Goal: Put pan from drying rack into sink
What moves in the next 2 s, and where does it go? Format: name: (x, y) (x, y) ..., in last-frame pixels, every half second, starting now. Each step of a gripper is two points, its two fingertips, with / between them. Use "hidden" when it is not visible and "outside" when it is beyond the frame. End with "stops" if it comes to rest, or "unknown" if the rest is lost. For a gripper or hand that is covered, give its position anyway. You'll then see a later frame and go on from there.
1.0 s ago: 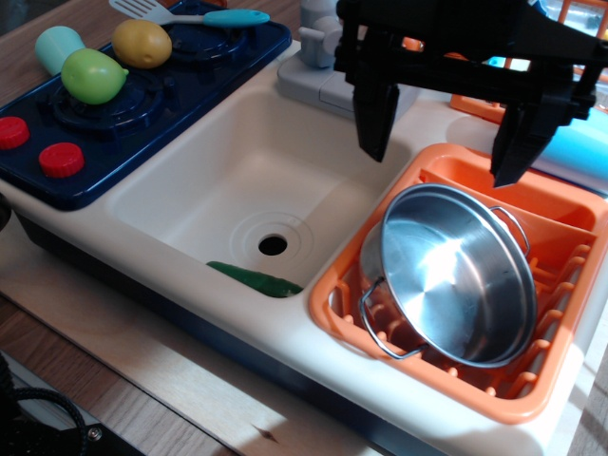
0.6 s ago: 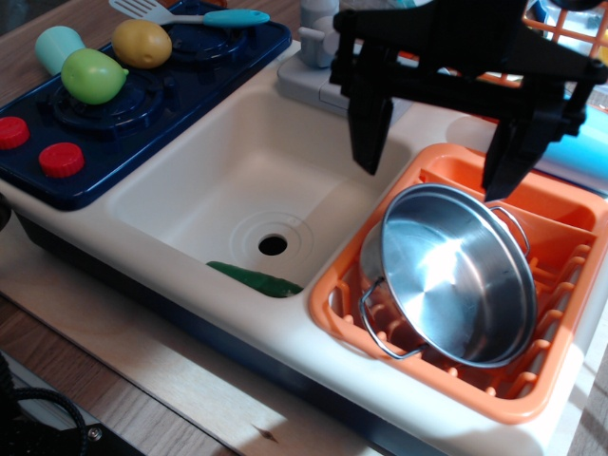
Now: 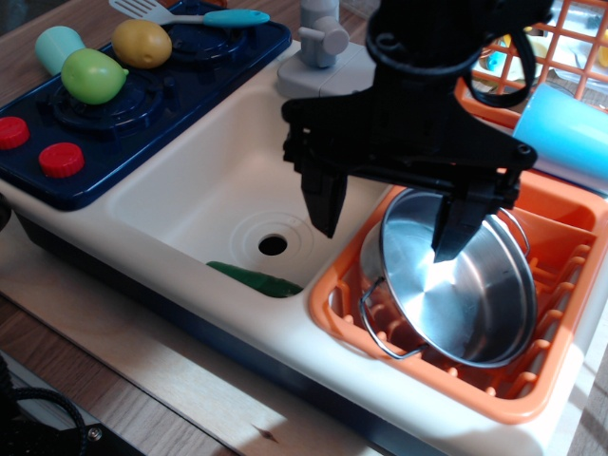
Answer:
silver metal pan: (447, 276) (447, 276) (452, 274) (375, 170) (262, 124)
black robot gripper: (330, 237)/(438, 261) (333, 263)/(408, 275) (352, 273)/(369, 274) (275, 156)/(291, 157) (172, 106)/(187, 109)

